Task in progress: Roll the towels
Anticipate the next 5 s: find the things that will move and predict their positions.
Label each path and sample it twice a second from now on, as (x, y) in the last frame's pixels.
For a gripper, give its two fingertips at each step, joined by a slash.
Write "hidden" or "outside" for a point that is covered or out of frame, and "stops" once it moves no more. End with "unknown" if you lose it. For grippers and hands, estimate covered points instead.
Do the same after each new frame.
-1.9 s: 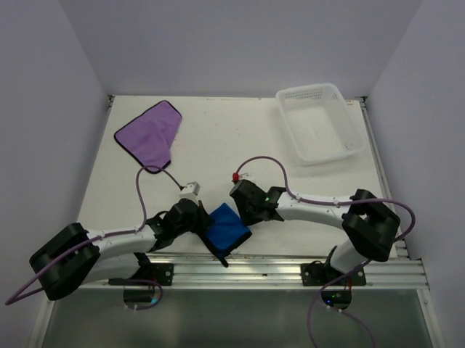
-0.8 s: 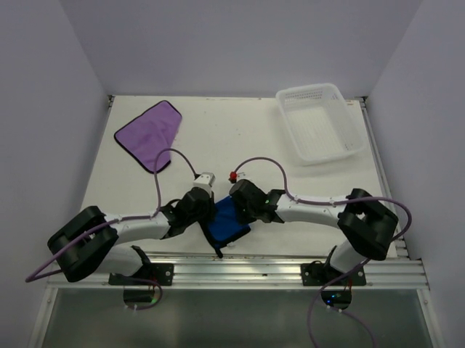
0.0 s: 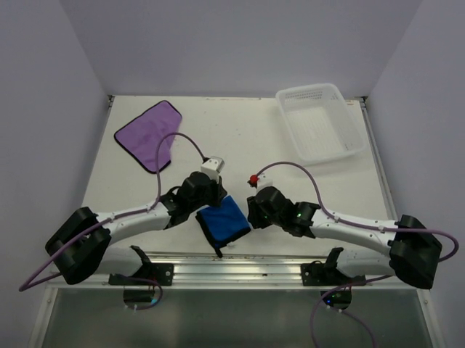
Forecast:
blue towel: (224, 222) (224, 222) (224, 222) (224, 222) (225, 222) (225, 222) (225, 221) (227, 222) (230, 223) stops
robot's left gripper: (226, 192)/(226, 192) (221, 212)/(221, 212) (222, 212)/(222, 212) (222, 212)/(222, 212) (222, 211)/(222, 211) (222, 211)/(222, 211) (222, 211)/(222, 211) (223, 211)/(223, 211) (216, 202)/(227, 203) (213, 204)/(225, 205) (222, 193)/(233, 196)
robot's right gripper: (248, 218)/(254, 216) (242, 221)/(252, 219) (240, 223)/(249, 222) (243, 227)/(254, 226) (242, 228)/(250, 227) (246, 228)/(247, 228) (245, 228)/(246, 228) (247, 223)/(248, 222) (252, 223)/(253, 222) (255, 224)/(256, 223) (256, 225)/(257, 224)

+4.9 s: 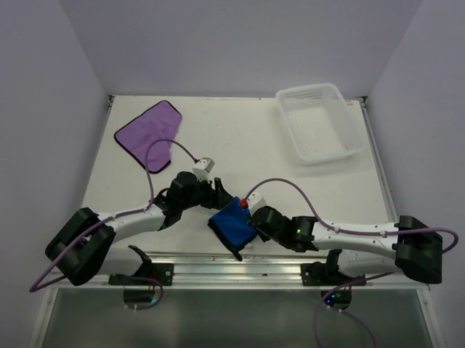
blue towel: (233, 225) (233, 225) (233, 226) (227, 228) (222, 229) (221, 231) stops
robot's left gripper: (221, 195)/(233, 198) (226, 198)/(234, 200) (218, 189)/(227, 191) (214, 195)/(221, 195) (215, 201)/(222, 201) (221, 203)/(226, 204) (238, 208)/(239, 208) (242, 212)/(242, 212) (235, 215)/(235, 215) (228, 217)/(228, 217) (224, 221)/(224, 221)
robot's right gripper: (256, 225)/(257, 224) (256, 228)/(256, 227) (254, 228)/(255, 227) (249, 234)/(250, 233) (242, 238)/(243, 237) stops

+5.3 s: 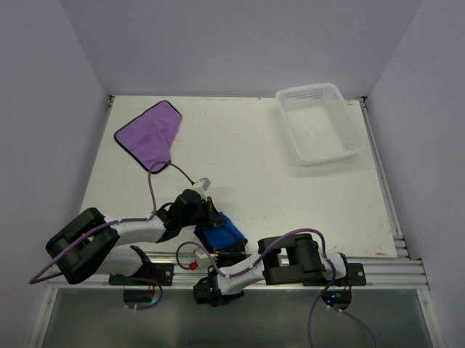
robot's right gripper: (240, 240)/(240, 239) (239, 247)/(242, 238) (249, 246)/(252, 242) (248, 224)/(248, 224) (234, 218)/(234, 218) (230, 222)/(230, 222) (233, 229)/(233, 229) (232, 230)/(232, 230) (232, 230)/(232, 230) (236, 226)/(240, 225) (245, 231)/(251, 232)

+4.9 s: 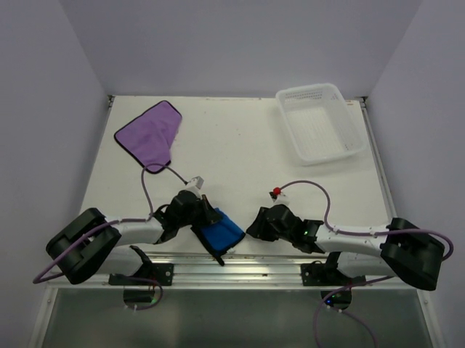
robot's right gripper: (246, 231)/(252, 232) (237, 230)/(243, 232) (231, 232)/(237, 234) (229, 233)/(235, 235) (226, 232)/(233, 235) (223, 239)/(228, 240) (226, 242)/(227, 242) (234, 240)/(235, 240) (235, 243)/(235, 242) stops

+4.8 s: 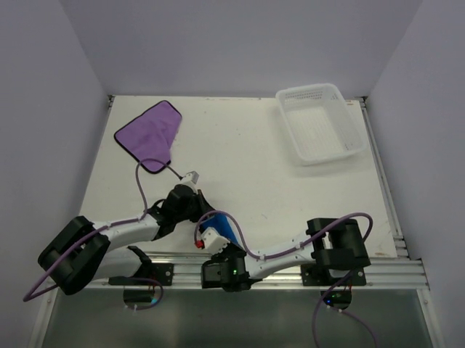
robot's left gripper: (215, 211)/(215, 211) (215, 212)/(215, 212) (215, 211)/(215, 211) (207, 210)/(207, 210) (210, 197)/(210, 197) (219, 216)/(219, 216) (220, 225)/(220, 225) (222, 226)/(222, 226) (221, 224)/(221, 224) (219, 223)/(219, 223) (217, 222)/(217, 222)
robot's right gripper: (235, 246)/(236, 245) (233, 247)/(234, 246) (231, 249)/(231, 248) (229, 250)/(229, 249) (229, 250)/(229, 249) (229, 250)/(229, 249) (229, 250)/(229, 249) (230, 250)/(231, 249) (234, 249)/(237, 244) (243, 242)/(251, 236) (236, 233)/(245, 231)

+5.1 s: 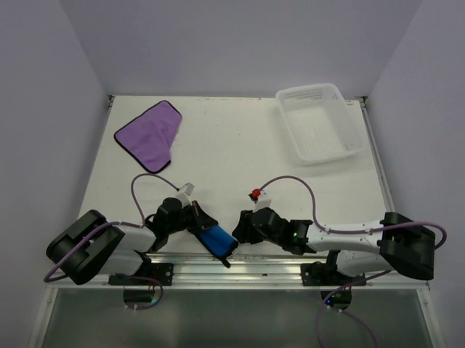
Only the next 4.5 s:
robot's right gripper: (233, 233)/(242, 232) (223, 240)/(233, 239) (221, 238)/(234, 235) (220, 250)/(229, 242) (227, 245)/(237, 236) (231, 243)/(232, 242) (228, 250)/(228, 249) (224, 256)/(224, 256) (223, 261)/(223, 258) (226, 266)/(228, 260)

